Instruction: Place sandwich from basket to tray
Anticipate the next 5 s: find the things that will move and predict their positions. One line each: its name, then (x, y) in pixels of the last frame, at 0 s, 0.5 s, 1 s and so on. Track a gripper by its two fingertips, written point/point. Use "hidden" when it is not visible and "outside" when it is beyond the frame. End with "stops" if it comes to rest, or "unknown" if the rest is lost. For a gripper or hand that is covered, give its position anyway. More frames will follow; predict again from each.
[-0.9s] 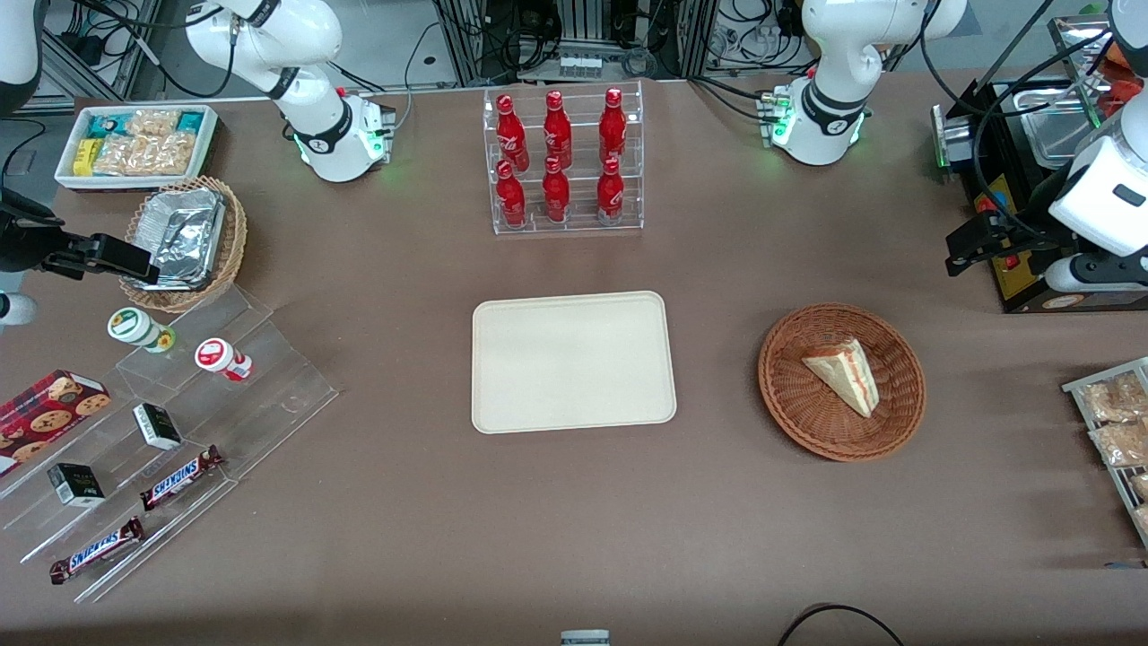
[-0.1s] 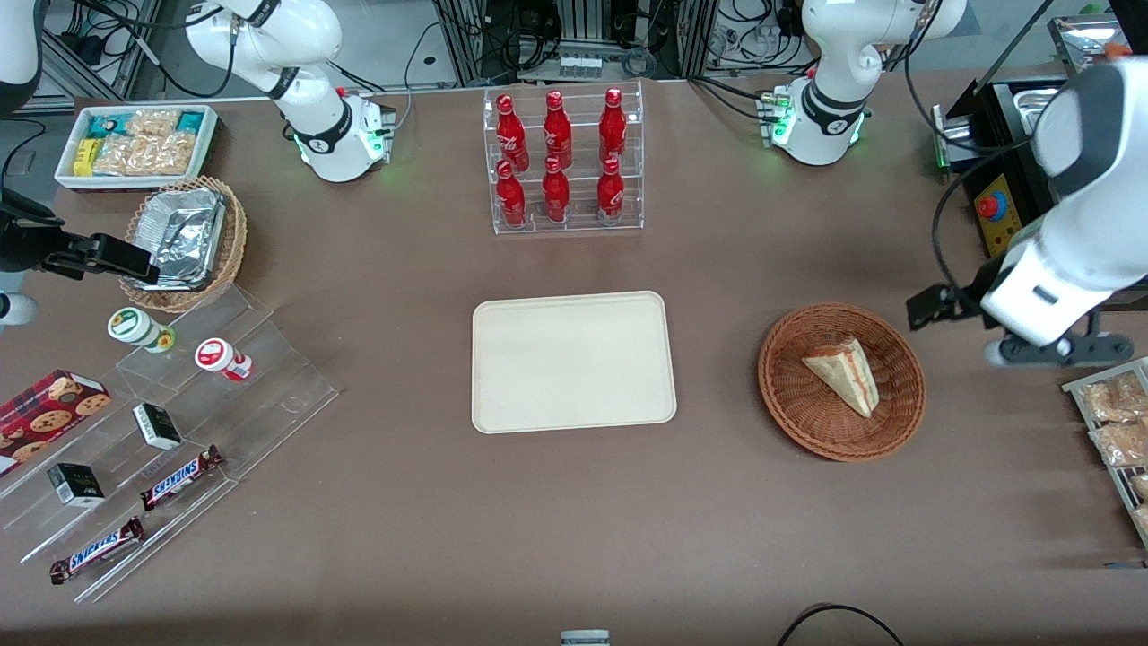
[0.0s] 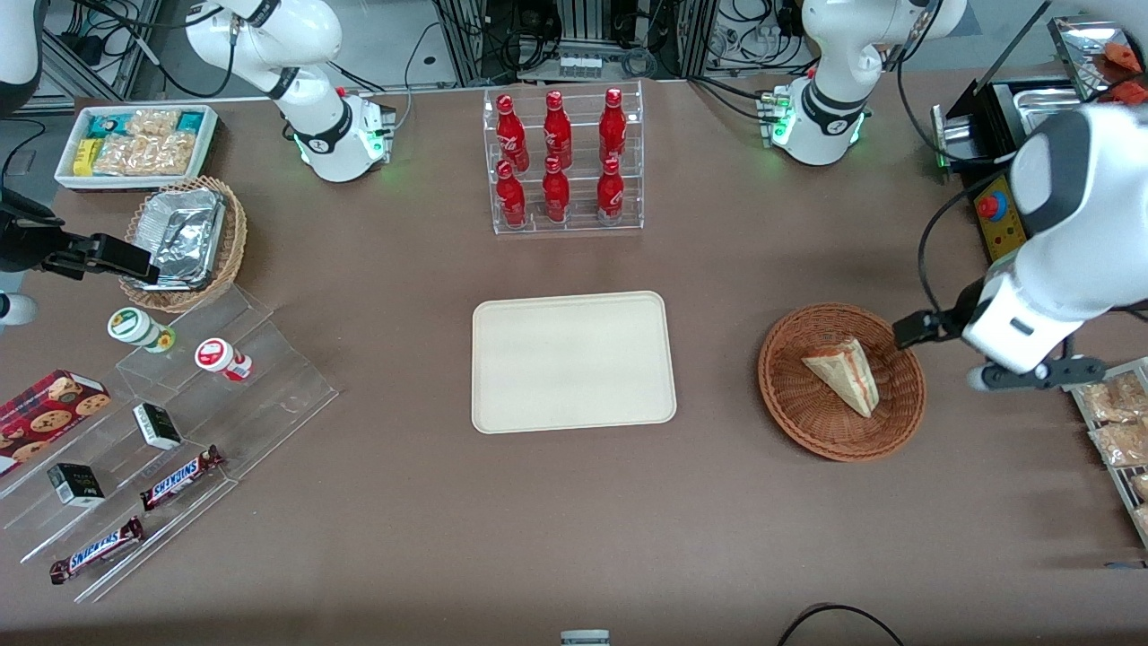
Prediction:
triangular sandwich: (845, 375) (845, 375) (845, 378) (845, 379) (845, 379) (846, 381) (845, 379) (763, 371) (675, 366) (617, 357) (586, 354)
gripper: (901, 344)/(964, 338) (854, 378)/(905, 362) (841, 368)/(885, 348) (837, 367)/(879, 347) (830, 370)/(869, 352) (841, 369)/(854, 363) (846, 362)/(854, 359) (769, 350)/(778, 348) (666, 341)/(675, 341) (610, 332)/(618, 332) (580, 336)/(587, 337)

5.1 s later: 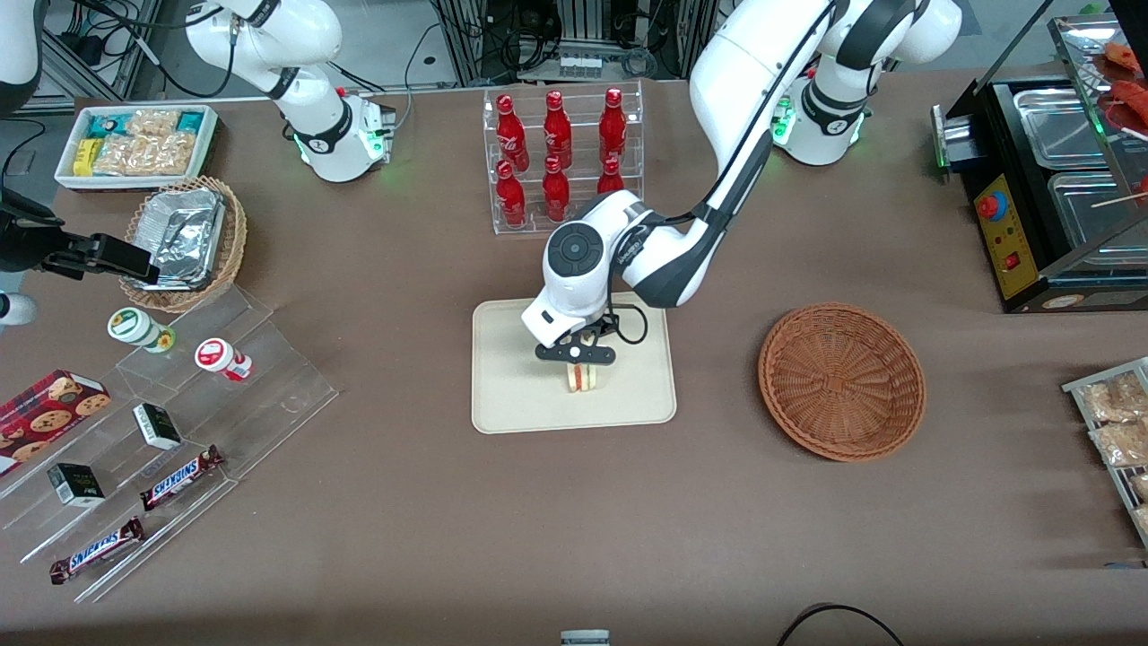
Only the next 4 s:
gripper: (577, 337)/(585, 337) (574, 337)/(581, 337) (555, 344)/(593, 345) (623, 342)/(682, 331) (756, 305)/(821, 299) (878, 274)/(949, 272) (913, 265)/(985, 264) (961, 267)/(1036, 266) (964, 273)/(1039, 272)

